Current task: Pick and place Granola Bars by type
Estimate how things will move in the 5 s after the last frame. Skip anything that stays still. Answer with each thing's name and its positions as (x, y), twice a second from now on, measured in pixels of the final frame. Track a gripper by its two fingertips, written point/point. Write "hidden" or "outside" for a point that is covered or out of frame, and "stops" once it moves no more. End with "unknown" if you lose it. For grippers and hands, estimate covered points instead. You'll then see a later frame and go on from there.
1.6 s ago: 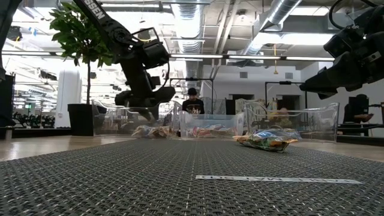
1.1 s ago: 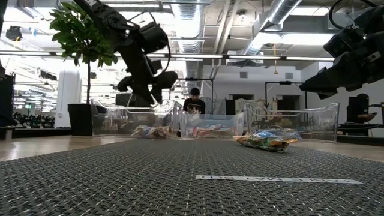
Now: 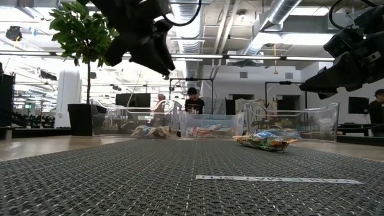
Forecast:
green and orange granola bar: (265, 142) (265, 142) (265, 142) (265, 142) (264, 142) (262, 141) (261, 140) (258, 137) (256, 134) (243, 98) (201, 73)
robot's left gripper: (175, 69)/(171, 74) (176, 74)/(168, 81) (214, 76)/(203, 84) (253, 87)/(242, 96) (282, 110)/(270, 120) (272, 126)/(259, 134) (271, 139)/(258, 147) (262, 144)/(260, 145) (259, 140)/(259, 140) (247, 94)/(247, 94) (204, 68)/(203, 68)

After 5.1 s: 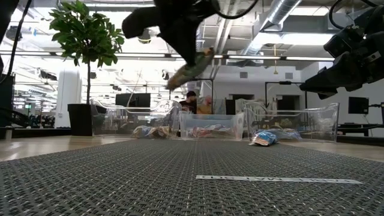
green and orange granola bar: (191, 69) (157, 60) (142, 49) (139, 50) (136, 63) (133, 79) (130, 95) (129, 110) (128, 125) (130, 130) (130, 130)
robot's left gripper: (195, 65)/(194, 65) (161, 56)/(161, 56) (145, 44)/(145, 44) (141, 44)/(142, 45) (141, 46)/(141, 46) (137, 57)/(137, 57) (135, 83)/(135, 83) (133, 106)/(133, 106) (133, 116)/(133, 116) (130, 115)/(136, 117) (146, 100)/(151, 102)

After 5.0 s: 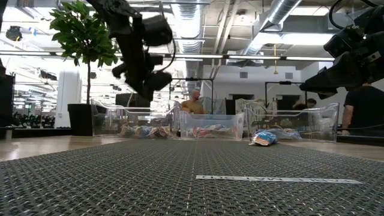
blue granola bar: (263, 139) (263, 139) (263, 139) (263, 139) (263, 139) (263, 139) (261, 139) (259, 139) stops
robot's left gripper: (146, 100)/(151, 102) (187, 70)/(187, 73) (200, 65)/(195, 72) (234, 78)/(226, 86) (265, 103)/(254, 110) (269, 120)/(259, 127) (270, 132)/(260, 139) (261, 141)/(251, 147) (256, 145)/(256, 146) (265, 136)/(264, 136) (278, 110)/(278, 110)

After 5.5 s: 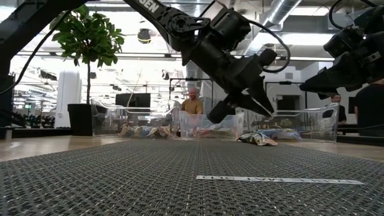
robot's left gripper: (274, 112)/(271, 115) (271, 116)/(266, 121) (239, 70)/(235, 74) (179, 67)/(176, 68) (153, 71)/(152, 69) (148, 59)/(148, 56) (147, 54)/(148, 51) stops
robot's right gripper: (305, 86)/(301, 89) (305, 86)/(301, 89) (305, 86)/(301, 89) (305, 86)/(301, 89) (305, 86)/(301, 89) (305, 86)/(301, 89) (305, 79)/(301, 85) (296, 75)/(295, 83) (272, 70)/(275, 81) (257, 101)/(268, 108) (253, 129)/(264, 131)

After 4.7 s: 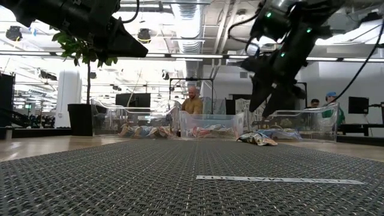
blue granola bar: (257, 139) (259, 139) (261, 139) (253, 137) (237, 122) (212, 92) (193, 64) (178, 42) (175, 36) (173, 32) (173, 32)
robot's left gripper: (147, 54)/(148, 52) (147, 55)/(148, 53) (147, 55)/(148, 53) (147, 55)/(148, 53) (147, 54)/(148, 52) (148, 52)/(150, 50) (158, 49)/(162, 39) (159, 44)/(164, 28) (169, 36)/(173, 19) (172, 34)/(176, 17) (173, 30)/(175, 23)
robot's right gripper: (252, 110)/(263, 114) (254, 138)/(266, 138) (254, 142)/(266, 143) (250, 140)/(256, 141) (239, 129)/(241, 129) (208, 95)/(210, 96) (188, 61)/(190, 62) (176, 42)/(178, 44) (168, 28)/(170, 30) stops

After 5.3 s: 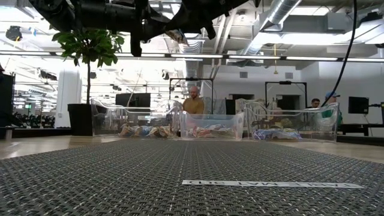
blue granola bar: (173, 32) (172, 37) (159, 63) (146, 71) (145, 87) (146, 110) (144, 122) (143, 130) stops
robot's left gripper: (173, 28)/(174, 25) (173, 30)/(174, 27) (164, 59)/(165, 58) (151, 67)/(152, 66) (149, 74)/(150, 74) (152, 107)/(154, 106) (151, 114)/(153, 114) (149, 114)/(156, 114) (150, 114)/(157, 114) (166, 83)/(172, 84) (166, 57)/(171, 56)
robot's right gripper: (168, 28)/(170, 30) (169, 32)/(174, 37) (186, 63)/(194, 67) (199, 73)/(206, 76) (202, 75)/(208, 77) (202, 75)/(208, 77) (202, 75)/(208, 77) (202, 75)/(208, 77) (193, 68)/(200, 71) (204, 59)/(202, 70) (272, 4)/(256, 25)

